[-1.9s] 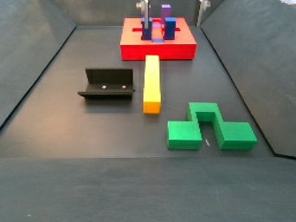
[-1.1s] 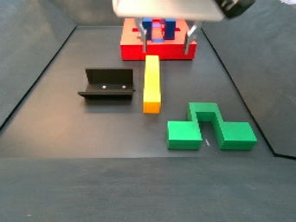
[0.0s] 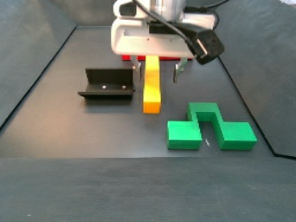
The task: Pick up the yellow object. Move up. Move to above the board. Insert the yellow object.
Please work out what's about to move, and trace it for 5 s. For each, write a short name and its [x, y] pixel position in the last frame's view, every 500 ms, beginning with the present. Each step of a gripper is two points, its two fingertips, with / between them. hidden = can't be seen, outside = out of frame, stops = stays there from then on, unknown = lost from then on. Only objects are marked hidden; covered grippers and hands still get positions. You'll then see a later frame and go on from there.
yellow rectangular bar: [152, 83] [152, 83] [152, 83] [152, 83] [152, 83] [153, 84] [153, 84] [153, 84] [160, 84] stops
gripper: [140, 79]/[172, 81] [141, 83]/[172, 85] [142, 82]/[173, 84] [143, 80]/[173, 82] [144, 82]/[174, 83] [144, 85]/[175, 86] [145, 85]/[175, 86] [145, 83]/[174, 85] [150, 83]/[169, 84] [153, 84]/[166, 85] [152, 85]/[166, 85]

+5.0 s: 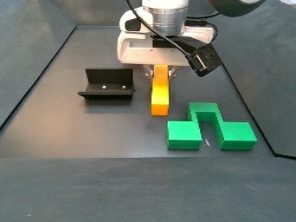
yellow rectangular bar: [160, 85] [159, 84] [160, 64] hidden hidden hidden hidden hidden hidden [159, 4] [158, 9]
gripper: [152, 85]/[166, 85] [151, 85]/[165, 86] [151, 70]/[166, 71] [152, 13]/[171, 14] outside outside outside outside outside [151, 1]/[163, 1] [150, 10]/[162, 10]

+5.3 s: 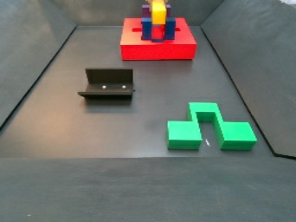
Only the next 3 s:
yellow rectangular bar: [158, 9] [158, 11] [157, 13] [156, 15] [157, 19] [157, 24] [157, 27]
gripper: [151, 10]/[162, 10] [151, 10]/[162, 9] [150, 11]/[161, 11] [149, 16]/[160, 16] [151, 23]/[161, 23] [151, 27]/[161, 26] [150, 29]/[160, 28]

